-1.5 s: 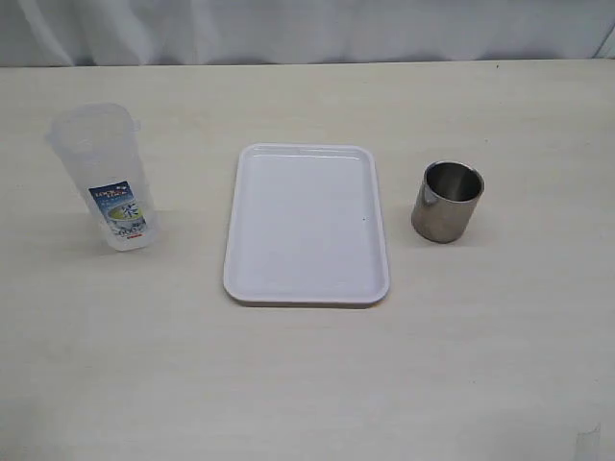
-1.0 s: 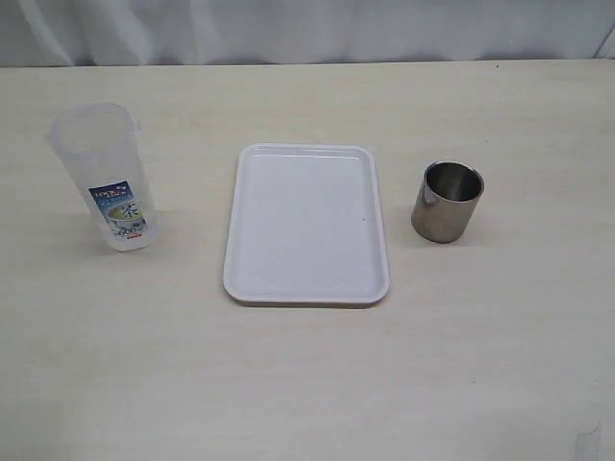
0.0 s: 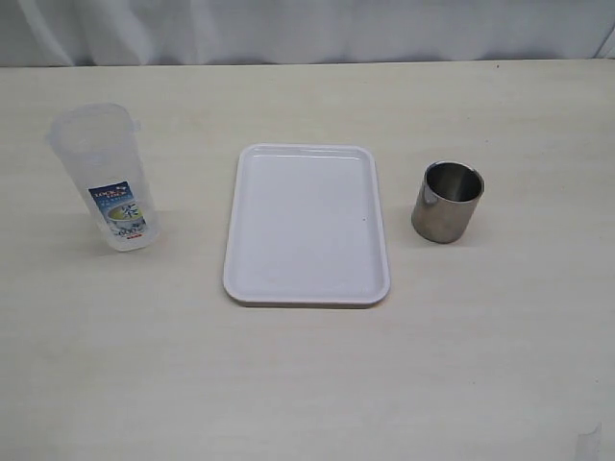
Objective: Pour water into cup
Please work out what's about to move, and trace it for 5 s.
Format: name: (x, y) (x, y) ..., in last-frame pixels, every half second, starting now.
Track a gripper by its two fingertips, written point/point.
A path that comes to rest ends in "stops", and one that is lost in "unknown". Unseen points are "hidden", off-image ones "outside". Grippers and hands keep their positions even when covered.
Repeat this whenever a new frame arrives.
robot's left gripper: outside outside outside outside/(39, 167) (2, 176)/(91, 201) (60, 180)/(134, 210) (77, 150)/(147, 178) (93, 152)/(158, 179) (94, 145)/(159, 173) (91, 130)/(157, 161) (92, 131)/(157, 159)

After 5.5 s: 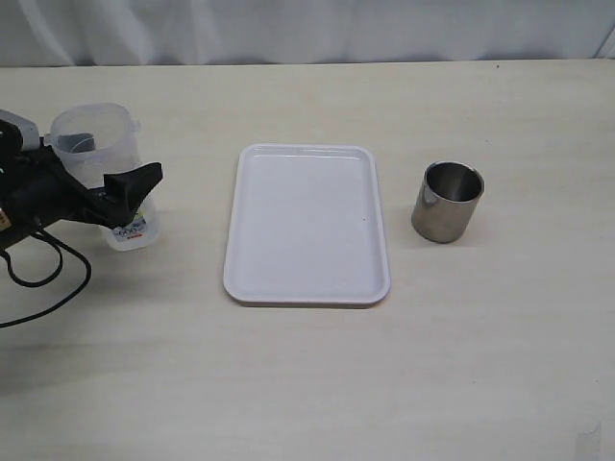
robot's left gripper: (97, 139)/(160, 169) (97, 147)/(160, 174) (96, 147)/(159, 173) (101, 147)/(153, 168) (114, 151)/(158, 173) (116, 148)/(160, 171) stops
robot's right gripper: outside outside outside outside outside outside (537, 187)/outside (457, 201)/(529, 179) (432, 214)/(496, 188) (414, 212)/(472, 187) (406, 212)/(460, 188)

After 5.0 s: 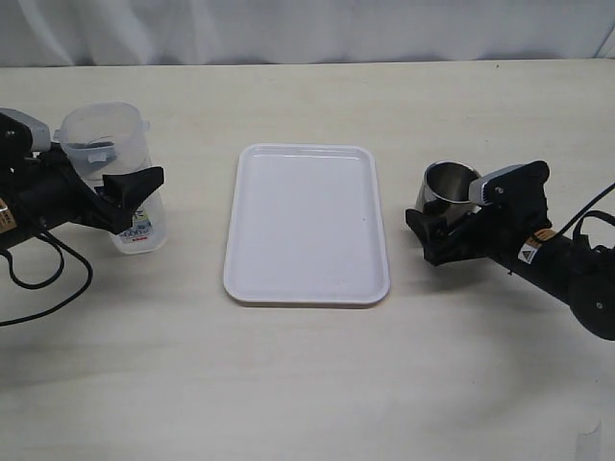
clear plastic tumbler with blue label: (114, 176) (114, 176) (114, 176) (114, 176) (114, 176) (115, 176) (122, 171) (155, 143) (206, 110) (237, 107) (241, 107)
stainless steel cup: (448, 202) (448, 202) (447, 201) (443, 199) (432, 195) (414, 187) (380, 192) (346, 197) (326, 189) (323, 190) (316, 193)
robot's left gripper: (119, 150)/(162, 173) (119, 150)/(162, 173) (119, 150)/(162, 173) (119, 150)/(162, 173) (119, 150)/(162, 173) (120, 151)/(163, 173) (128, 152)/(169, 175) (181, 119)/(216, 153) (214, 88)/(249, 126) (251, 87)/(283, 133) (255, 87)/(282, 141)
robot's right gripper: (406, 212)/(460, 188) (402, 205)/(457, 180) (396, 212)/(449, 187) (389, 207)/(439, 179) (395, 204)/(434, 182) (374, 192)/(409, 168) (336, 216)/(362, 185) (301, 228)/(319, 184) (292, 220)/(308, 178) (281, 226)/(296, 183) (275, 227)/(289, 183)

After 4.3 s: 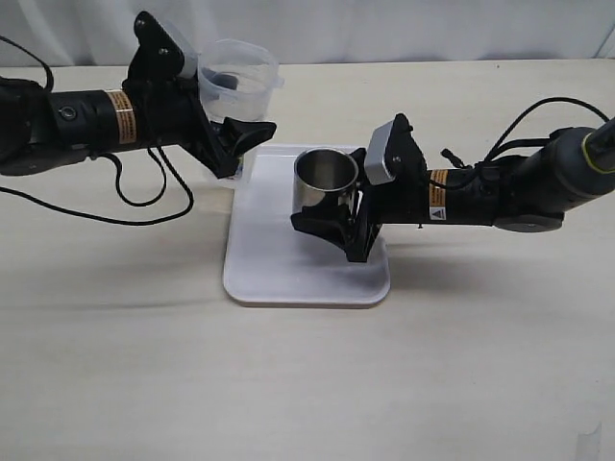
clear plastic tumbler with blue label: (235, 108) (240, 107) (244, 106) (248, 106) (248, 105) (248, 105) (253, 103) (257, 102) (260, 101) stops
stainless steel cup: (326, 188) (319, 191) (312, 195) (306, 198) (302, 204) (294, 210) (294, 210) (294, 210) (294, 210) (292, 210) (289, 205)
robot's left gripper: (242, 86)/(275, 129) (255, 88)/(283, 140) (256, 85)/(280, 142) (257, 84)/(280, 142) (256, 81)/(279, 141) (256, 81)/(279, 141) (260, 77)/(278, 141) (267, 72)/(279, 139) (268, 68)/(280, 136) stops
robot's right gripper: (291, 219)/(307, 177) (275, 227)/(289, 183) (275, 228)/(288, 184) (274, 234)/(284, 188) (273, 245)/(278, 194) (269, 251)/(268, 200) (269, 251)/(268, 200) (269, 251)/(268, 200) (269, 252)/(267, 200) (269, 255)/(265, 204) (268, 250)/(263, 198)

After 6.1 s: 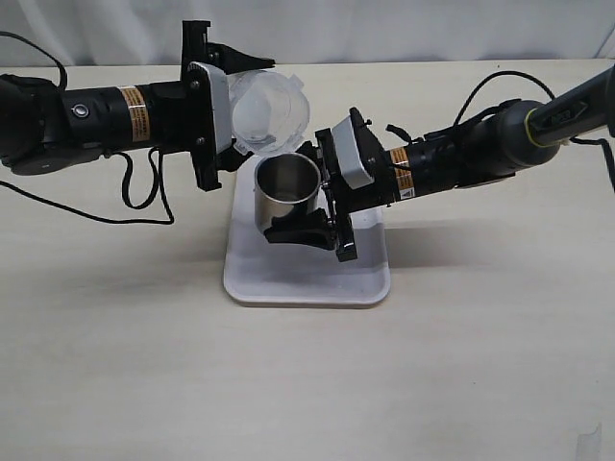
clear plastic tumbler with blue label: (263, 105) (264, 104) (264, 103) (264, 102) (264, 102) (262, 99) (261, 94) (259, 89) (259, 84) (259, 79) (258, 77)
stainless steel cup: (287, 194) (287, 195) (287, 196) (271, 206) (277, 190) stops
robot's left gripper: (272, 66)/(275, 134) (273, 65)/(274, 133) (274, 66)/(273, 133) (274, 60)/(274, 128) (274, 60)/(274, 128) (275, 58)/(272, 125) (273, 52)/(268, 117) (275, 53)/(266, 115) (279, 46)/(270, 108) stops
robot's right gripper: (265, 235)/(260, 184) (266, 238)/(260, 186) (267, 239)/(260, 187) (254, 250)/(245, 197) (254, 232)/(250, 181) stops

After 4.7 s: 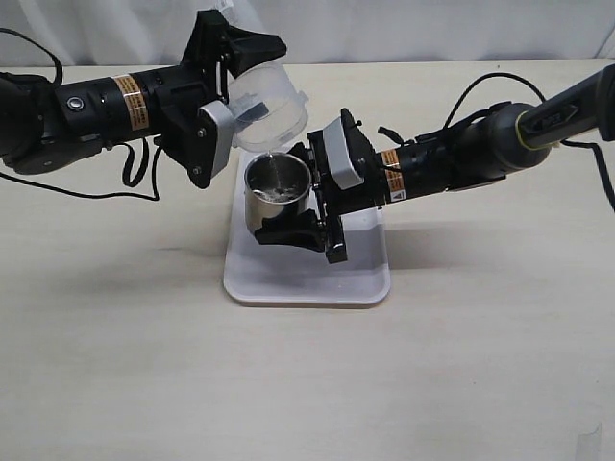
clear plastic tumbler with blue label: (258, 78) (258, 77) (258, 77) (258, 77) (259, 80) (206, 38) (148, 10) (73, 34) (88, 52) (103, 60) (107, 62)
robot's left gripper: (282, 48)/(269, 104) (282, 48)/(269, 103) (285, 53)/(269, 106) (285, 52)/(270, 106) (283, 50)/(272, 109) (246, 8)/(265, 80) outside (50, 1)/(109, 7) (85, 30)/(136, 35) (94, 45)/(144, 52) (98, 46)/(147, 54)

